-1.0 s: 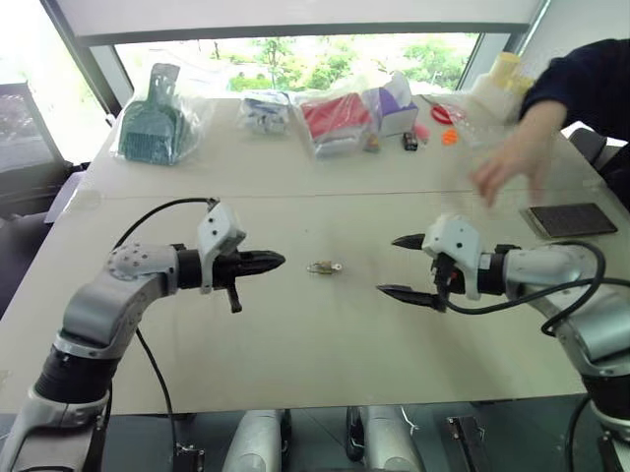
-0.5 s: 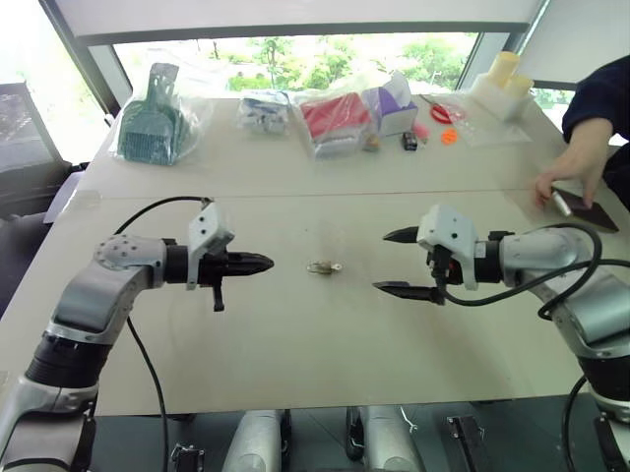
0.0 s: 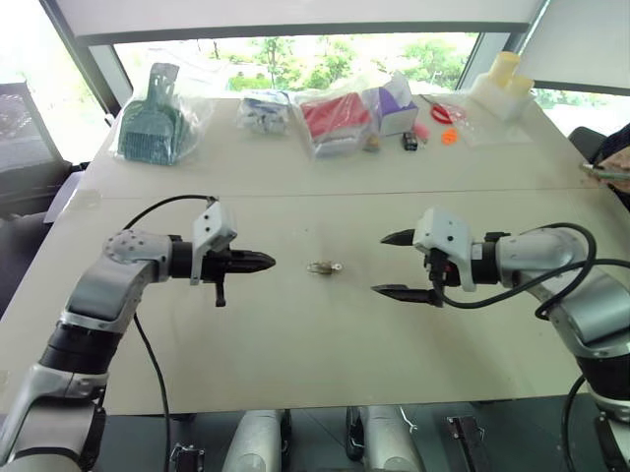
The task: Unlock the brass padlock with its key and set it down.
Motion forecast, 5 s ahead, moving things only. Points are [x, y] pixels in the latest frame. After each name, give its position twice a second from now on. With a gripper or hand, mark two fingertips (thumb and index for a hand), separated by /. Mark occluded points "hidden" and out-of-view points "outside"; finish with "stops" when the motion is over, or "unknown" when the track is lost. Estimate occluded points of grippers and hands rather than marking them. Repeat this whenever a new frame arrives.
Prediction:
brass padlock with key: [323, 267] [323, 267] [322, 265] [319, 255] [316, 245] [318, 240] [319, 242] [310, 233] [313, 235] [313, 233] [307, 231]
left gripper: [274, 260]/[276, 264] [304, 253]/[308, 278] [323, 249]/[326, 283] [321, 244]/[324, 268] [319, 240]/[321, 253] [321, 235]/[322, 248] [323, 236]/[322, 249] [314, 228]/[314, 242] [316, 230]/[316, 244] [317, 225]/[316, 242] [317, 214]/[316, 247]
right gripper: [379, 241]/[370, 287] [381, 241]/[369, 286] [381, 237]/[367, 283] [369, 225]/[359, 271] [357, 213]/[350, 260] [332, 221]/[331, 246] [330, 240]/[330, 245] [326, 221]/[327, 237] [316, 216]/[320, 243] [311, 223]/[316, 240] [304, 226]/[311, 235]
human hand: [605, 166]/[588, 174] [605, 163]/[602, 185] [608, 160]/[612, 189] [612, 161]/[605, 178] [615, 162]/[597, 167] stops

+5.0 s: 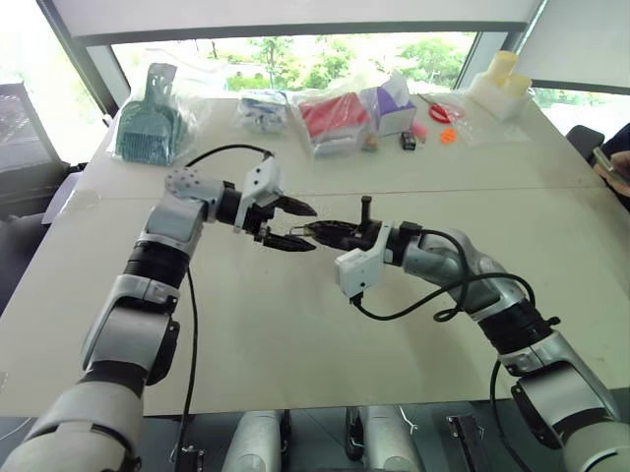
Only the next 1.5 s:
left gripper: [317, 214]/[316, 247] [310, 212]/[311, 242] [306, 223]/[308, 238] [299, 231]/[301, 235]

